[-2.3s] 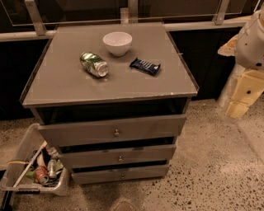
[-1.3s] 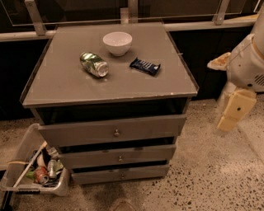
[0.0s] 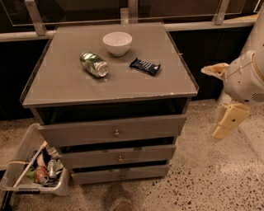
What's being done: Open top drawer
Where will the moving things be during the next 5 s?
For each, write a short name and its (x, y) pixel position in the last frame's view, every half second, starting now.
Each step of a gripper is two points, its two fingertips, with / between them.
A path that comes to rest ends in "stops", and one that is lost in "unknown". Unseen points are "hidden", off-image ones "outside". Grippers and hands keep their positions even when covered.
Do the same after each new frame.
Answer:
robot gripper: (202, 70)/(213, 140) (195, 77)/(203, 142) (189, 83)/(194, 145) (185, 85)/(190, 146) (180, 94)/(183, 151) (174, 105)/(175, 156) (170, 107)/(169, 156) (165, 105)/(163, 150) (162, 103)/(159, 147) (160, 102)/(157, 145) (157, 103)/(155, 144)

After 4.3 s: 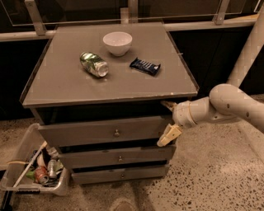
gray wooden drawer: (113, 124) (113, 124) (113, 125) (113, 125) (112, 127) (112, 129) (113, 130) (113, 130) (112, 131) stops
robot gripper: (161, 102)/(158, 145) (158, 103)/(156, 144) (156, 104)/(154, 142) (154, 109)/(152, 136) (153, 116)/(151, 132) (153, 120)/(152, 133) (154, 121)/(153, 134) (154, 121)/(153, 135) (153, 120)/(153, 140) (153, 122)/(153, 139) (153, 125)/(153, 138)

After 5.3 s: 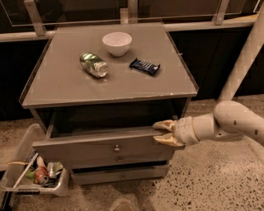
gray wooden drawer: (112, 133) (112, 133) (112, 133) (112, 133) (112, 133) (112, 133) (112, 134) (112, 137) (111, 140) stops
robot gripper: (153, 126)/(153, 138) (153, 126)/(153, 138) (154, 123)/(155, 144) (157, 119)/(158, 154) (159, 115)/(160, 164) (155, 123)/(156, 154) (153, 128)/(153, 141) (155, 137)/(156, 147) (160, 151)/(160, 154) (162, 152)/(162, 155) (162, 153)/(162, 156)

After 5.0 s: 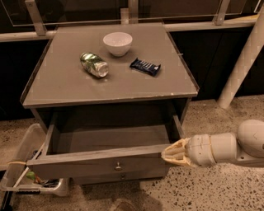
gray wooden drawer: (111, 140) (112, 138) (113, 131) (112, 131) (112, 131) (112, 131) (112, 131) (112, 131) (112, 131) (112, 132) (112, 133)
robot gripper: (162, 153)/(162, 156) (165, 149)/(167, 180) (170, 134)/(174, 190) (169, 128)/(176, 186) (170, 120)/(176, 179) (166, 115)/(171, 170) (161, 110)/(165, 161) (160, 113)/(162, 158) (159, 115)/(160, 154) (158, 120)/(158, 149) (156, 128)/(156, 142)

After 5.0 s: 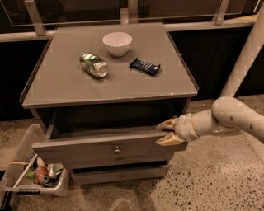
gray wooden drawer: (112, 133) (112, 134) (112, 135) (112, 135) (112, 135) (112, 136) (111, 138) stops
robot gripper: (156, 128)/(156, 142) (157, 130)/(157, 144) (158, 131)/(157, 146) (158, 131)/(157, 146) (158, 126)/(158, 149) (162, 127)/(164, 163) (161, 136)/(161, 153) (161, 139)/(161, 154) (161, 141)/(161, 156) (161, 139)/(162, 157) (161, 137)/(162, 157)

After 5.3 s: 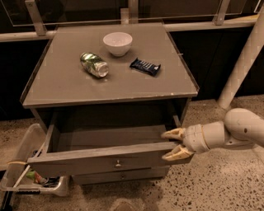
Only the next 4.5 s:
gray wooden drawer: (111, 139) (111, 140) (111, 141) (111, 142) (111, 143) (111, 144) (111, 145) stops
robot gripper: (162, 136)/(163, 158) (163, 131)/(166, 166) (160, 141)/(161, 157) (160, 145)/(161, 160) (161, 147)/(162, 162) (162, 149)/(162, 164) (162, 151)/(163, 166) (162, 153)/(163, 168) stops

